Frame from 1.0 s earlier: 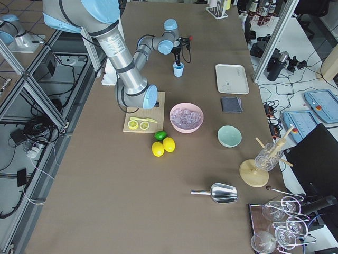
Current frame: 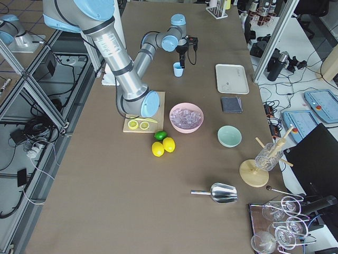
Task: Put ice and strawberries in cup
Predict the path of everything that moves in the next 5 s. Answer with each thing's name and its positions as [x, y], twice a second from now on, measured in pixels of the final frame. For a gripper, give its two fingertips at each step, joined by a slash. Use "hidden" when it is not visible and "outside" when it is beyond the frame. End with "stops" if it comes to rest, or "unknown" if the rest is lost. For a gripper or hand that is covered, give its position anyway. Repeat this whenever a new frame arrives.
red strawberry: hidden hidden hidden [191, 38] [191, 38] [191, 38] [191, 36] [193, 31] hidden hidden hidden
left gripper: [183, 68]/[183, 67] [190, 80]/[190, 78] [195, 90]/[195, 88] [196, 97]/[196, 95] [196, 97]/[196, 95] stops
right gripper: outside outside [198, 23]/[198, 22] [193, 34]/[193, 33] [191, 38]/[191, 36] [191, 39]/[191, 37] [191, 37]/[191, 36] [193, 32]/[193, 30] [188, 41]/[188, 39] [183, 51]/[183, 49] [179, 59]/[179, 57]

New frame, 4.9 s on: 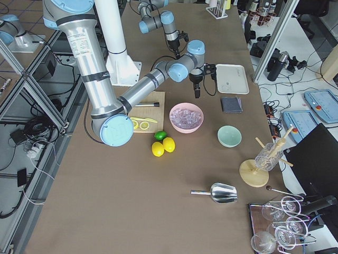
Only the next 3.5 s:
left gripper: [198, 98]/[198, 96] [198, 98]/[198, 96] [201, 113]/[202, 111] [205, 131]/[206, 129] [208, 148]/[211, 146] [209, 157]/[211, 156] [208, 164]/[211, 162] [207, 171]/[210, 169]
right gripper: [178, 59]/[178, 58] [179, 58]/[179, 56] [187, 45]/[187, 43] [196, 31]/[196, 29] [204, 16]/[204, 14] outside outside outside

